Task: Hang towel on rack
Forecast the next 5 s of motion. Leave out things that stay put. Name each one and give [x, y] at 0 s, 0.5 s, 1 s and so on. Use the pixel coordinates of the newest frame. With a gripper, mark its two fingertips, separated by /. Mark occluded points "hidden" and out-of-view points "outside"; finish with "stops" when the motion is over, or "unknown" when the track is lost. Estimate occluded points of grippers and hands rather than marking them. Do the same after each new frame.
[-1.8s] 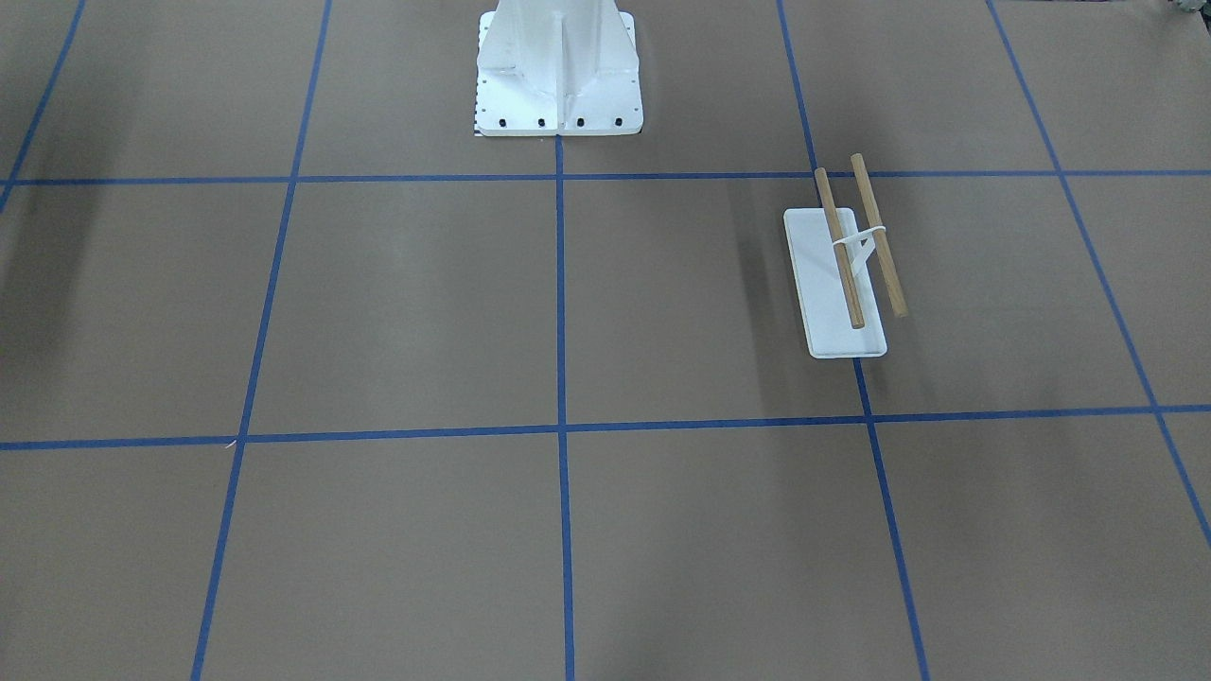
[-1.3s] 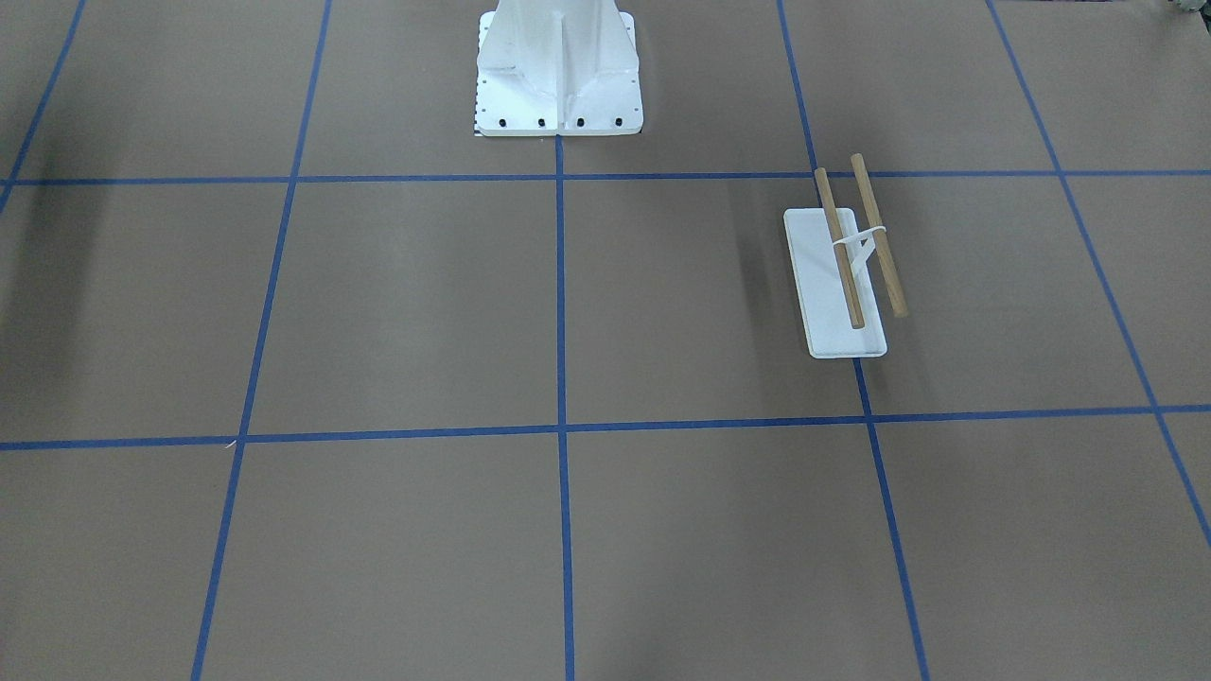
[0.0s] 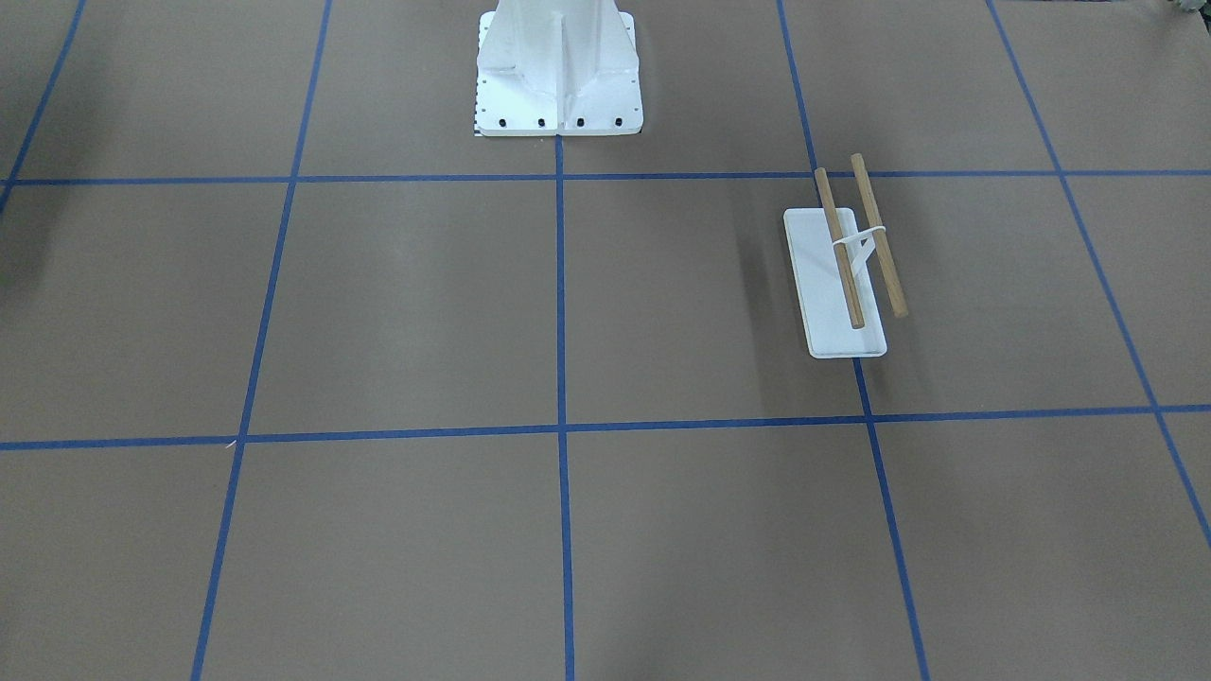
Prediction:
blue towel: hidden hidden hidden hidden hidden hidden hidden [3, 370] [82, 386] [184, 390] [325, 371]
robot's left gripper: outside outside outside outside outside outside outside outside outside outside/[1205, 218] [1093, 255]/[1042, 231]
robot's right gripper: outside outside outside outside outside outside outside outside outside [163, 353]/[160, 354] [363, 335]/[361, 336]

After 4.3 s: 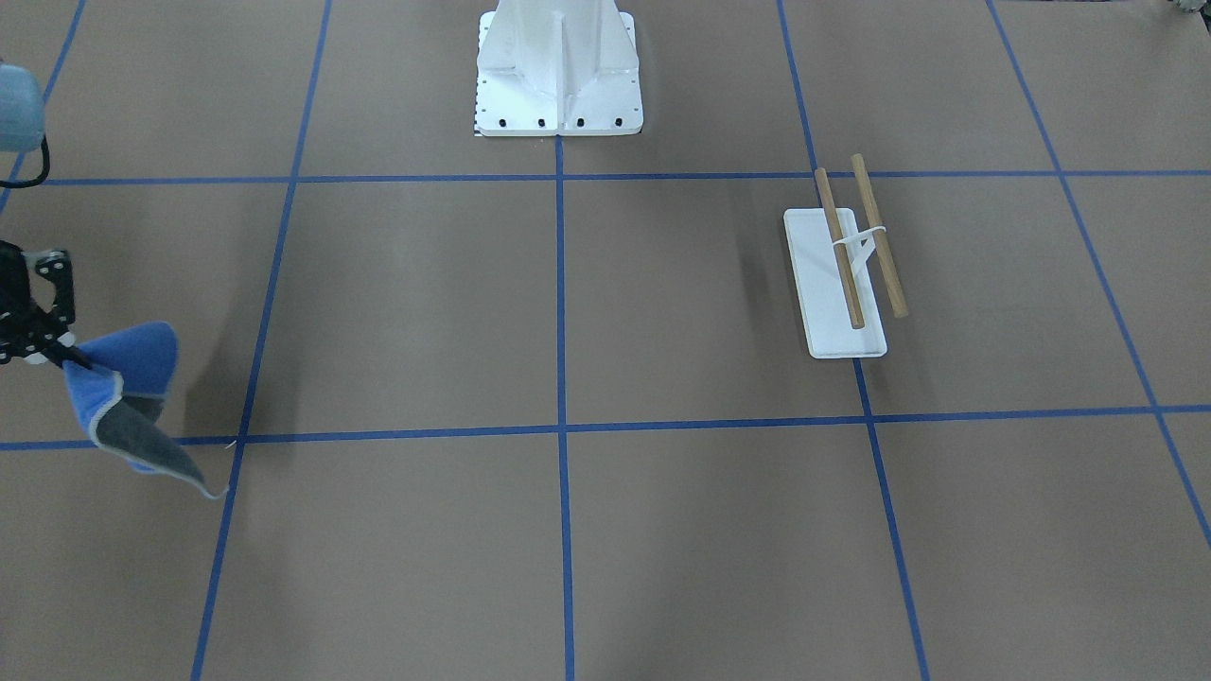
blue towel: [132, 397] [273, 378] [414, 359] [530, 340] [557, 320] [578, 304] [579, 301] [578, 298] [578, 293] [591, 303] [630, 311]
robot's left gripper: outside [1166, 254]/[1108, 223] [948, 270]/[901, 261] [772, 269]/[731, 280] [713, 249]/[672, 263] [661, 237]/[618, 248] [642, 239]/[605, 246] [627, 246]/[610, 249] [618, 244]/[617, 244] [617, 241]/[617, 241] [631, 226]/[631, 226]
robot's right gripper: [83, 367]/[81, 369] [299, 343]/[297, 344] [444, 313]/[442, 314] [518, 276]/[517, 277] [553, 252]/[551, 253] [569, 239]/[567, 240] [571, 237]/[569, 237] [570, 237]/[568, 238] [569, 236]/[568, 237] [580, 213]/[543, 231] [487, 256]/[406, 295]

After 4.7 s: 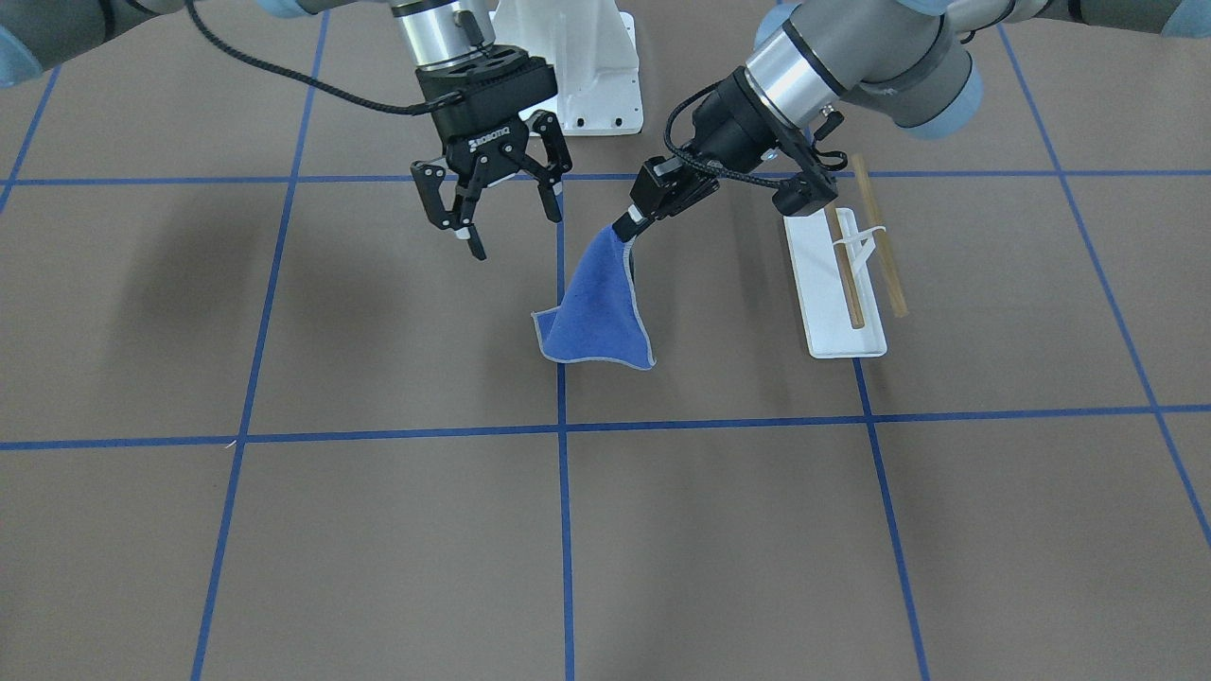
blue towel: [600, 312] [656, 310] [712, 308] [768, 307] [832, 302] [873, 304] [884, 301] [876, 301] [864, 305] [853, 308] [853, 308]
robot's left gripper: [619, 238]/[618, 238] [655, 206]/[654, 206] [728, 195]/[727, 194] [811, 219]/[811, 218] [891, 221]/[890, 220] [975, 242]/[974, 241] [1009, 250]/[1008, 249] [1056, 284]/[1019, 257] [1166, 310]/[1097, 280] outside outside
robot's right gripper: [553, 222]/[492, 253] [434, 281]/[346, 323] [334, 310]/[235, 359] [134, 370]/[26, 425] outside outside outside outside outside outside outside

